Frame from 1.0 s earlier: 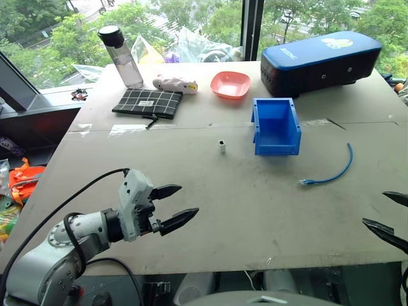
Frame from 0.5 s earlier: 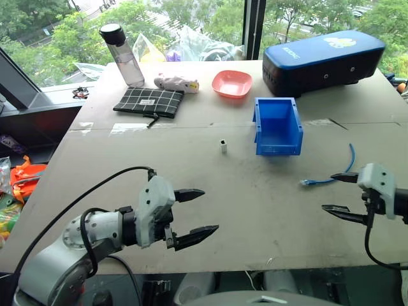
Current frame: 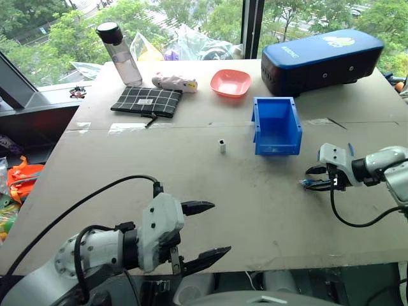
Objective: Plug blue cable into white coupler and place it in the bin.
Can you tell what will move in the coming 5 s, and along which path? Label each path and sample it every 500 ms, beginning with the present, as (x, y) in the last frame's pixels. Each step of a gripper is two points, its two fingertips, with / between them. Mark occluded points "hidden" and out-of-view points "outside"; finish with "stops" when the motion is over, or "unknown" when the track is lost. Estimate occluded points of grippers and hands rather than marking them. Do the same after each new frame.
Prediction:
blue network cable: (336, 175) (301, 183) (286, 178) (286, 178) (286, 178) (286, 178) (282, 168) (281, 157) (279, 145) (284, 142) (290, 138)
left gripper: (215, 205)/(231, 247) (207, 206)/(226, 248) (215, 177)/(230, 217) (251, 162)/(261, 191) (252, 172)/(259, 200) (251, 182)/(254, 187) (251, 178)/(253, 183) (251, 173)/(252, 176) (250, 168)/(251, 170) (253, 165)/(254, 168) (258, 162)/(259, 164)
right gripper: (305, 172)/(305, 187) (267, 189)/(267, 196) (258, 171)/(259, 196) (303, 195)/(291, 226) (311, 194)/(292, 222) (309, 197)/(291, 225) (296, 186)/(279, 209) (282, 172)/(268, 187) (268, 158)/(256, 166) (263, 157)/(255, 161) (259, 154)/(256, 157)

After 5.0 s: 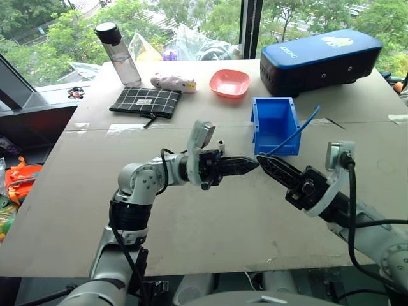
blue network cable: (290, 138) (306, 136) (308, 135) (294, 129) (266, 136) (257, 139) (249, 140) (240, 144) (238, 146) (279, 115) (290, 106)
white coupler: (222, 147) (222, 147) (221, 146) (242, 175) (248, 183) (249, 184) (249, 185) (247, 185) (246, 188) (263, 159) (274, 141)
left gripper: (258, 162)/(259, 164) (208, 138)/(225, 151) (218, 140)/(227, 150) (244, 174)/(248, 183) (250, 182)/(253, 192) (250, 183)/(253, 194) (250, 184)/(253, 194) (248, 184)/(251, 194) (247, 183)/(253, 196) (232, 157)/(244, 182) (208, 152)/(228, 173)
right gripper: (259, 154)/(256, 157) (273, 150)/(270, 152) (275, 148)/(272, 150) (261, 156)/(258, 160) (251, 169)/(248, 174) (250, 176)/(247, 182) (249, 177)/(247, 184) (245, 178)/(244, 185) (244, 179)/(242, 186) (265, 141)/(262, 146) (284, 123)/(278, 130)

